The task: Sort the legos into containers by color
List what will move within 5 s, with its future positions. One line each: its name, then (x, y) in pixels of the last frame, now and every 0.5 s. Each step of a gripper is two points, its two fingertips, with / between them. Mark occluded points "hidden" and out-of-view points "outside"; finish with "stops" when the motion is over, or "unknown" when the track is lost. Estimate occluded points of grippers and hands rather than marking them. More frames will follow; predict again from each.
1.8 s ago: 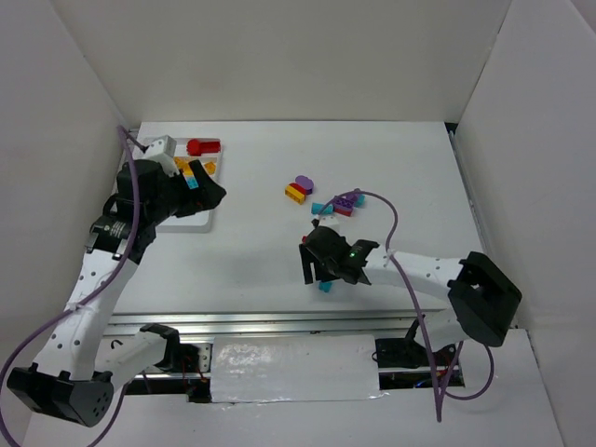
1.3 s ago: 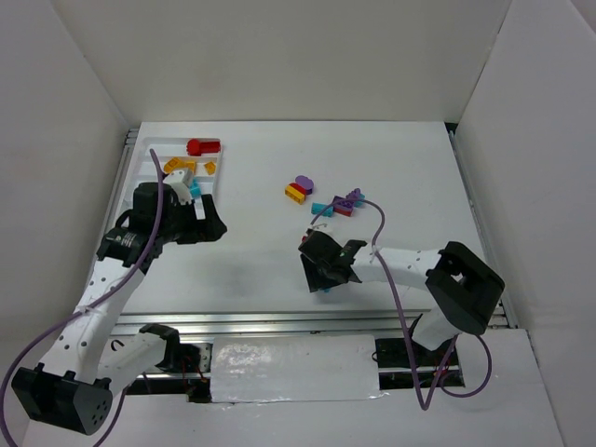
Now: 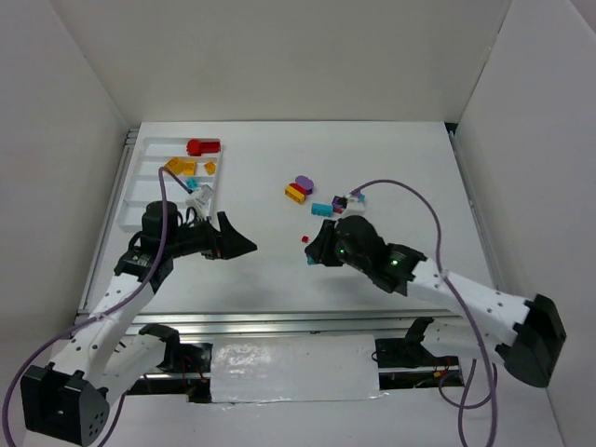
small teal brick: (313, 259) (307, 245) (300, 255) (272, 228) (227, 174) (187, 183) (194, 184) (206, 186) hidden (206, 186) (206, 186)
robot's left gripper: (240, 244)/(256, 246) (294, 266)/(293, 284) (300, 259)/(299, 273) (300, 253)/(301, 259) (201, 192)/(208, 187) (195, 179)/(202, 174) (198, 190)/(206, 184) (195, 193)/(211, 181) (200, 182)/(230, 174) (193, 233)/(224, 231) (196, 233)/(226, 233)
robot's right gripper: (308, 249)/(315, 249) (302, 233)/(305, 232) (292, 245)/(294, 243) (290, 243)/(301, 237) (333, 226)/(353, 232) (328, 236)/(351, 241) (327, 238)/(350, 242) (325, 239)/(349, 243) (307, 222)/(337, 227) (310, 203)/(339, 205) (309, 204)/(338, 208)

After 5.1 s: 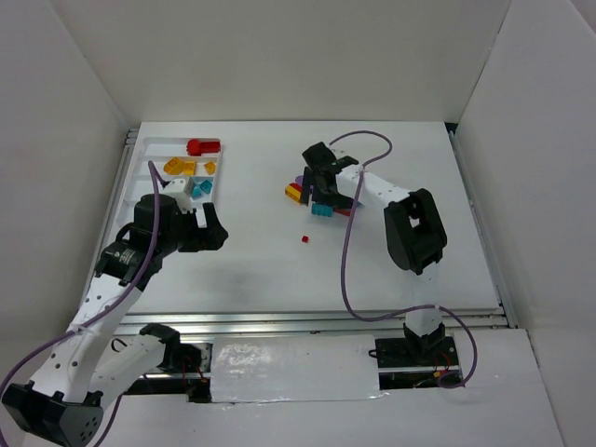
long teal brick: (322, 210) (321, 212) (311, 218) (284, 223) (272, 244) hidden hidden (180, 185) (183, 192) stops
robot's left gripper: (196, 233)/(226, 233) (197, 233)/(227, 233) (201, 233)/(230, 234) (242, 233)/(258, 245) (275, 233)/(281, 251) (248, 195)/(256, 198) (165, 172)/(171, 166) (178, 188)/(183, 182) (167, 195)/(185, 174) (163, 175)/(193, 164) (178, 227)/(208, 223)
robot's right gripper: (309, 205)/(338, 209) (310, 210)/(335, 213) (298, 223)/(319, 223) (272, 217)/(285, 225) (263, 233)/(267, 246) (292, 212)/(299, 231) (318, 233)/(330, 248) (316, 237)/(329, 252) (316, 227)/(329, 241) (342, 202)/(366, 218) (350, 186)/(375, 200)

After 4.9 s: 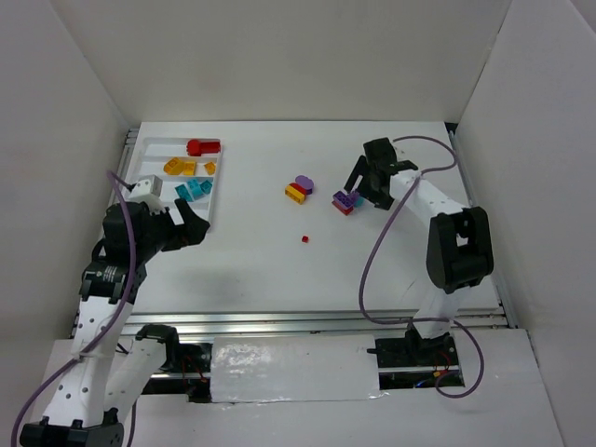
purple sloped brick: (353, 197) (353, 197) (353, 197) (353, 196) (343, 202) (326, 242) (323, 253) (322, 253) (313, 238) (306, 226) (316, 235)
teal square brick: (359, 200) (359, 200) (359, 201) (359, 202) hidden hidden hidden hidden hidden (313, 236) (324, 245)
robot's left gripper: (178, 227)/(207, 223) (182, 228)/(211, 224) (184, 228)/(213, 225) (193, 224)/(220, 224) (278, 223)/(288, 240) (315, 227)/(328, 261) (319, 235)/(326, 257) (321, 242)/(325, 257) (315, 238)/(321, 252) (300, 219)/(308, 227) (316, 233)/(321, 240)
robot's right gripper: (351, 192)/(376, 205) (350, 189)/(368, 200) (351, 194)/(362, 200) (357, 199)/(369, 207) (337, 203)/(347, 208) (328, 238)/(335, 240) (323, 246)/(330, 248) (318, 248)/(326, 250) (320, 242)/(329, 242) (326, 248)/(328, 231) (329, 251)/(324, 232)

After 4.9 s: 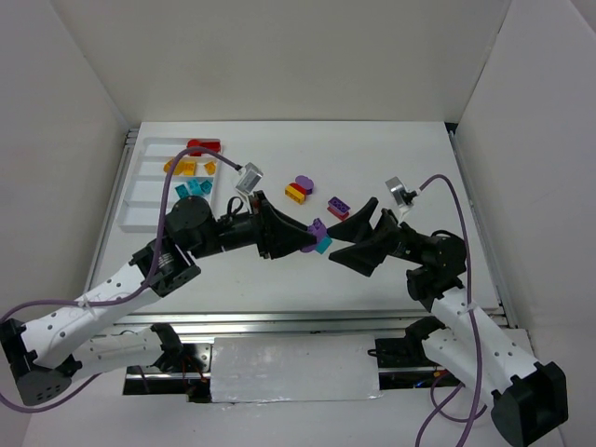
purple sloped brick: (314, 235) (321, 237) (233, 191) (203, 194) (191, 213) hidden (187, 220) stops
teal square brick: (322, 244) (330, 247) (324, 236) (326, 233) (329, 234) (325, 234) (317, 246) (318, 260) (319, 274) stops
robot's left gripper: (312, 231)/(317, 238) (318, 233)/(322, 239) (230, 179)/(238, 175) (174, 208)/(182, 199) (170, 216)/(181, 203) (200, 193)/(222, 179) (281, 233)/(292, 267) (321, 254)/(327, 295) (319, 252)/(325, 286) (320, 256)/(324, 290) (322, 266)/(324, 283)
robot's right gripper: (330, 252)/(324, 231) (326, 247)/(323, 239) (321, 237)/(323, 231) (326, 233)/(332, 230) (327, 235)/(333, 233) (323, 233)/(329, 231) (315, 248)/(316, 246) (317, 269)/(316, 268) (320, 276)/(318, 274) stops

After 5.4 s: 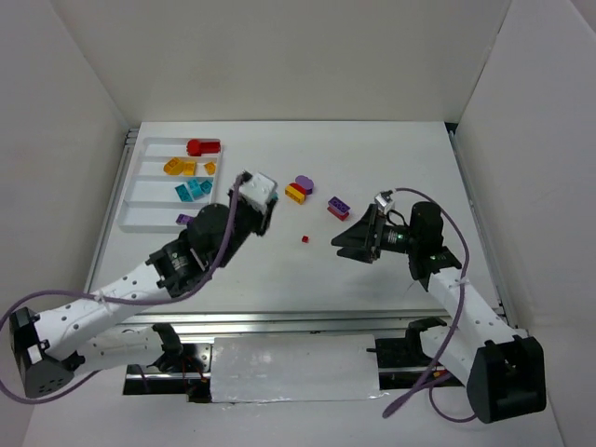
teal square brick: (273, 197) hidden (160, 187) (168, 191) stops
purple curved brick: (339, 205) (339, 205) (339, 205) (339, 205) (339, 205) (339, 205) (339, 206) (319, 229) (309, 243) (308, 245) (331, 234)
red curved brick: (338, 212) (338, 212) (338, 212) (338, 212) (338, 212) (338, 212) (337, 214) (311, 234) (297, 248) (296, 250) (253, 206)
robot's left gripper: (263, 189)/(276, 197) (164, 154)/(174, 148) (158, 187)/(167, 180) (148, 190)/(168, 171) (193, 180)/(224, 171) (208, 236)/(236, 237) (210, 236)/(238, 238) (255, 244)/(269, 249) (285, 243)/(293, 256) (296, 250)/(297, 255) (249, 194)/(256, 193)
robot's right gripper: (331, 241)/(336, 252) (338, 243)/(348, 253) (337, 245)/(348, 255) (337, 243)/(350, 254) (332, 200)/(359, 208) (328, 209)/(353, 203) (336, 207)/(347, 205) (304, 216)/(308, 216) (302, 245)/(302, 242) (300, 250)/(299, 247) (336, 208)/(341, 211)

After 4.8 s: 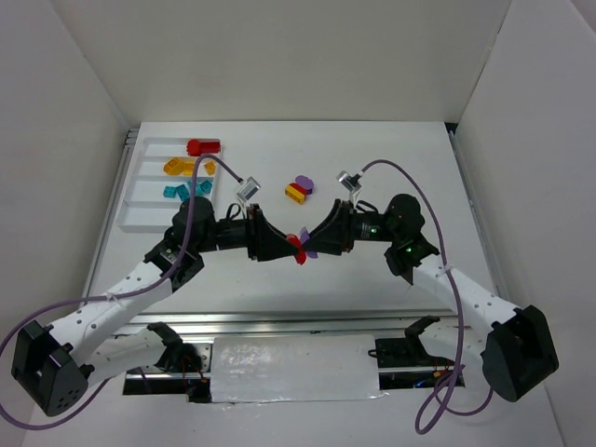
purple curved brick: (308, 243) (356, 224) (346, 236) (336, 245) (319, 243) (311, 264) (315, 277) (313, 275) (289, 246) (166, 206) (156, 211)
red curved brick: (296, 249) (204, 158) (161, 134) (171, 148) stops
robot's left gripper: (294, 242)/(297, 246) (186, 156)/(194, 149) (152, 135)/(158, 127) (155, 148)/(170, 129) (155, 114)/(173, 96) (299, 233)/(305, 248) (309, 259)/(310, 280) (313, 263)/(315, 272) (295, 233)/(302, 237) (154, 205)/(160, 194) (135, 208)/(141, 195)
robot's right gripper: (303, 244)/(303, 240) (351, 220)/(358, 224) (340, 233)/(346, 235) (329, 243)/(335, 246) (312, 238)/(319, 240) (308, 273)/(306, 264) (309, 282)/(307, 273) (306, 283)/(305, 273) (300, 270)/(308, 251) (303, 255)/(324, 251) (304, 260)/(324, 253)

